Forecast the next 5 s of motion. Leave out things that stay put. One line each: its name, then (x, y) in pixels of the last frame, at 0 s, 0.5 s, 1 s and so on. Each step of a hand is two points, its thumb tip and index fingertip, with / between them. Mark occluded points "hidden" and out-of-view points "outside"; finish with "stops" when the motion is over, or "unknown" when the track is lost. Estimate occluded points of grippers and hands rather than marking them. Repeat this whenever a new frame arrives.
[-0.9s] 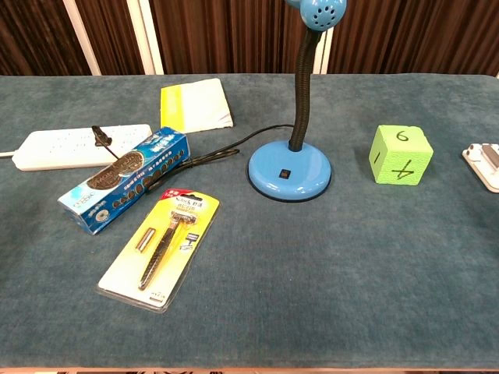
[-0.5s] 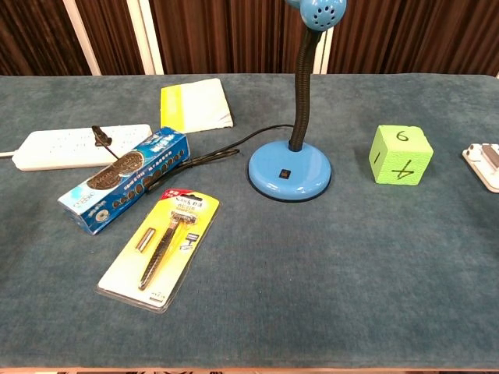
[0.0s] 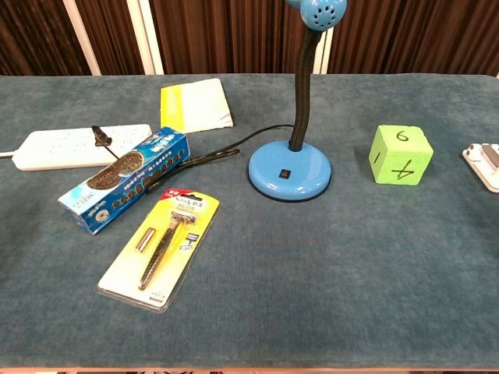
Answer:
five-fingered robot hand: outside outside (475, 135)/(421, 93) (388, 165)/(339, 132) (330, 183)/(294, 158) (319, 187)/(289, 165) (319, 191)/(286, 171) (315, 197)/(281, 175) (312, 202)/(278, 177) (312, 204)/(278, 178) (317, 171)/(283, 147)

